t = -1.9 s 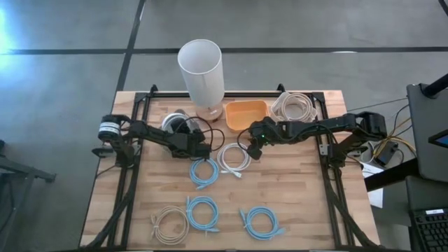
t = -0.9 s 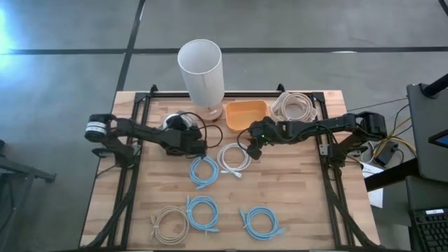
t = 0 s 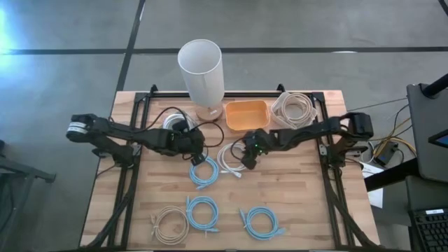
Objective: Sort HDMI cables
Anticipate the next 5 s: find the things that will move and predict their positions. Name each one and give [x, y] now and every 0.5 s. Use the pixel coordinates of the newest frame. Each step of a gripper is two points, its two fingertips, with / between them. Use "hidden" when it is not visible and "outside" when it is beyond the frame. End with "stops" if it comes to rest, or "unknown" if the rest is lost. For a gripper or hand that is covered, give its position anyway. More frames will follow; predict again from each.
white coiled cable: [233, 159] [233, 159] [236, 161] [234, 161] [234, 162] [233, 162] [231, 162] [229, 162] [226, 162] [213, 148] [194, 130]
blue coiled cable: [204, 172] [204, 172] [204, 172] [204, 172] [204, 172] [204, 172] [200, 171] [196, 170] [192, 169] stops
robot's left gripper: [200, 137]/[202, 142] [199, 137]/[201, 142] [201, 141]/[204, 146] [217, 151]/[219, 156] [223, 150]/[225, 154] [223, 149]/[225, 153] [224, 150]/[227, 154] [224, 153]/[225, 155] [224, 148]/[225, 149] [210, 137]/[211, 137] [184, 115]/[184, 115]
robot's right gripper: [242, 152]/[244, 149] [242, 153]/[244, 150] [241, 149]/[241, 149] [234, 149]/[234, 149] [237, 150]/[237, 150] [240, 143]/[240, 143] stops

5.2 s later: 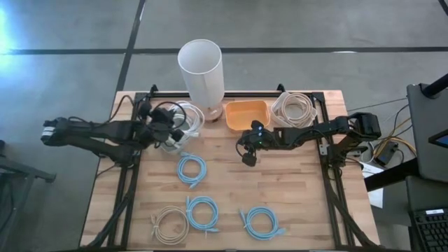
white coiled cable: [185, 122] [177, 121] [177, 123] [176, 126] stops
blue coiled cable: [192, 169] [192, 169] [192, 169] [192, 169] [192, 169] [192, 169] [192, 169] [192, 169] [192, 169] [193, 168] [205, 164]
robot's left gripper: [175, 110]/[175, 110] [165, 111]/[166, 112] [167, 120]/[168, 121] [168, 119]/[174, 123] [171, 113]/[177, 119] [174, 121]/[180, 128] [175, 122]/[181, 128] [190, 143]/[193, 151] [198, 172]/[199, 180] [199, 176]/[200, 182] [208, 180]/[208, 181]

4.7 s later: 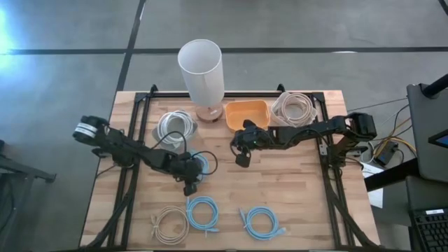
blue coiled cable: [195, 167] [212, 161] [225, 132] [244, 122] [244, 120] stops
robot's left gripper: [200, 178]/[200, 181] [216, 176]/[216, 177] [229, 147]/[229, 149] [249, 134]/[250, 135] [259, 120]/[260, 121] [255, 117]/[257, 121] [254, 118]/[257, 124] [239, 142]/[240, 149] [212, 183]/[211, 189] [204, 193]/[204, 200] [205, 196]/[204, 206]
robot's right gripper: [231, 144]/[231, 144] [243, 145]/[243, 145] [261, 146]/[261, 146] [263, 149]/[264, 147] [270, 157]/[270, 155] [271, 159]/[272, 157] [271, 159]/[271, 157] [268, 159]/[269, 157] [258, 172]/[257, 170] [252, 176]/[252, 174] [250, 180]/[250, 177]

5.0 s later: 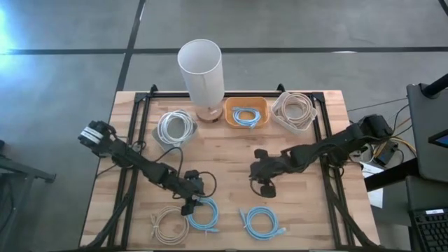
blue coiled cable: [202, 213] [207, 209] [211, 204] [226, 185] [243, 146] [250, 119] [250, 113] [249, 111] [247, 110] stops
robot's left gripper: [205, 196]/[204, 206] [204, 195]/[204, 203] [210, 192]/[210, 193] [227, 172]/[227, 173] [241, 130]/[241, 131] [247, 106]/[247, 107] [243, 100]/[243, 100] [242, 100]/[243, 102] [242, 97]/[245, 102] [243, 102]/[245, 108] [248, 120]/[249, 127]
robot's right gripper: [250, 180]/[250, 177] [246, 181]/[245, 178] [248, 182]/[247, 178] [254, 184]/[253, 178] [261, 186]/[260, 180] [264, 185]/[263, 179] stops

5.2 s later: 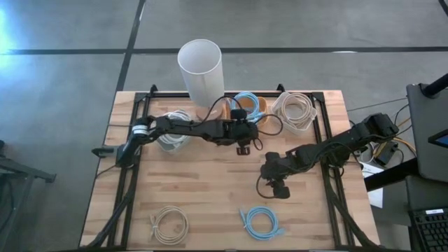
blue coiled cable: [261, 223] [261, 223] [261, 223] [261, 223] [261, 222] [259, 218] [258, 213] [258, 213] [257, 212] [257, 203] [254, 171]
robot's left gripper: [249, 126]/[250, 133] [235, 139]/[236, 147] [214, 150]/[215, 159] [200, 159]/[202, 167] stops
robot's right gripper: [266, 185]/[265, 179] [260, 186]/[259, 180] [261, 202]/[260, 196] [258, 208]/[258, 202] [258, 213]/[258, 207] [257, 202]/[257, 201] [259, 182]/[259, 182] [259, 202]/[259, 199] [256, 204]/[256, 197] [255, 196]/[255, 194] [253, 166]/[254, 165]

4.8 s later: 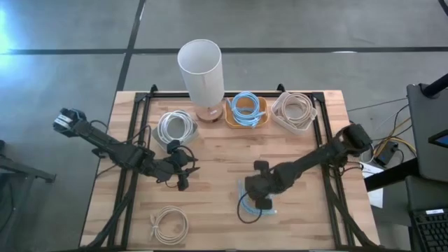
blue coiled cable: [255, 198] [251, 132] [248, 102] [248, 107] stops
robot's left gripper: [198, 159]/[200, 167] [199, 159]/[200, 167] [198, 158]/[200, 165] [198, 157]/[200, 164] [197, 155]/[200, 163] [197, 155]/[200, 163] [197, 156]/[200, 163] [206, 178]/[205, 187] [197, 196]/[196, 204] [177, 211]/[176, 218] [175, 206]/[175, 212]
robot's right gripper: [254, 188]/[254, 187] [254, 124]/[255, 123] [254, 91]/[255, 89] [251, 99]/[252, 97] [251, 100]/[252, 96] [250, 102]/[251, 97] [245, 110]/[247, 105] [248, 159]/[247, 153] [249, 162]/[249, 156] [242, 167]/[242, 161] [235, 173]/[234, 167]

